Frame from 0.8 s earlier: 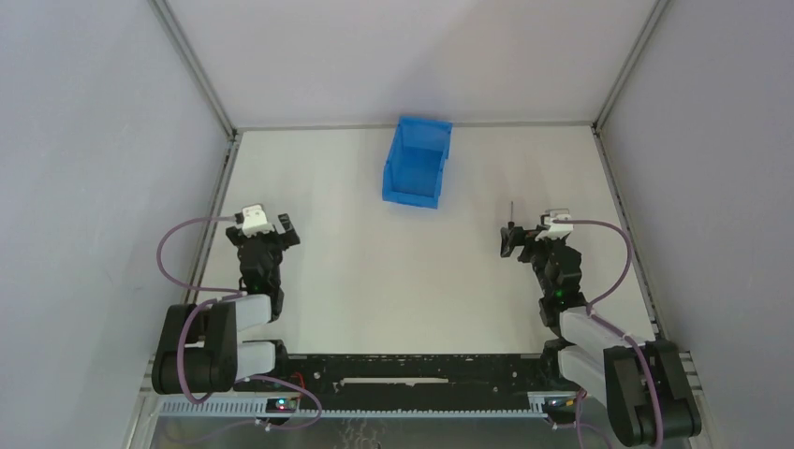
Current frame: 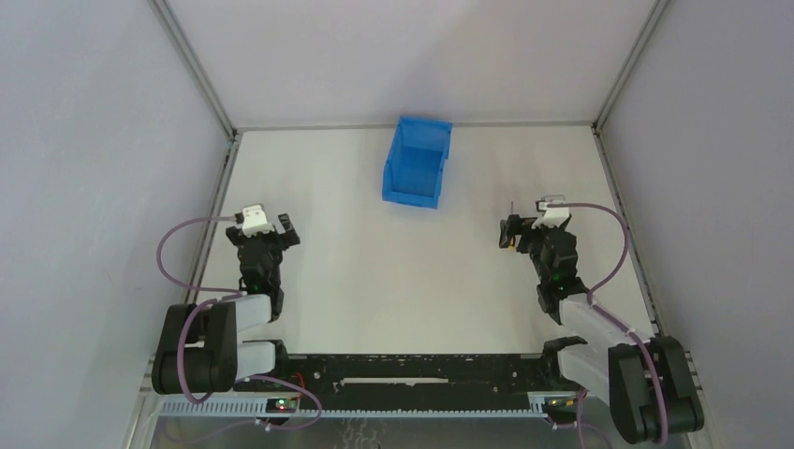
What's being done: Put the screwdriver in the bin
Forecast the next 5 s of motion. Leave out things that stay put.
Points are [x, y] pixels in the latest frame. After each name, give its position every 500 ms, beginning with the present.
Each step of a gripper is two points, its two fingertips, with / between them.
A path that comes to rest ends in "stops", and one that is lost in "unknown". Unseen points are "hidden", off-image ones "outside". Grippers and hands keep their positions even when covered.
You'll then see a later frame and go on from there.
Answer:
black and yellow screwdriver: [510, 227] [510, 227] [510, 227] [510, 227] [510, 227] [510, 227] [512, 227] [516, 222] [532, 186] [540, 155] [499, 142]
right gripper: [502, 246]/[521, 251] [515, 217]/[537, 224] [534, 200]/[559, 209] [532, 190]/[557, 197] [514, 199]/[535, 204] [502, 215]/[520, 218] [504, 227]/[517, 229] [512, 227]/[520, 228] [527, 192]/[536, 194] [535, 164]/[545, 167] [493, 152]/[503, 154]

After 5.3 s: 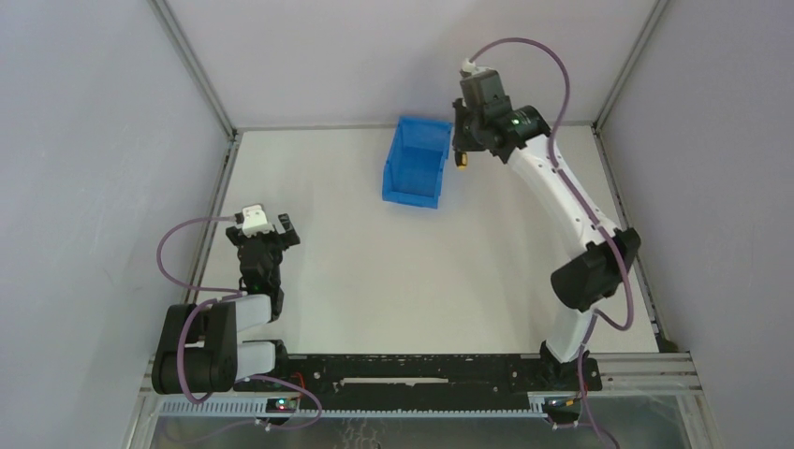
black and yellow screwdriver: [462, 135] [420, 134] [412, 151] [412, 170] [413, 177] stops
right gripper: [455, 146]/[465, 148] [415, 143]/[425, 144] [407, 157]/[417, 159] [407, 170]/[417, 171] [406, 173]/[419, 174] [404, 163]/[423, 165] [406, 143]/[426, 144] [410, 143]/[431, 142] [467, 150]/[489, 150] [522, 155]/[545, 157] [533, 160]/[557, 162]

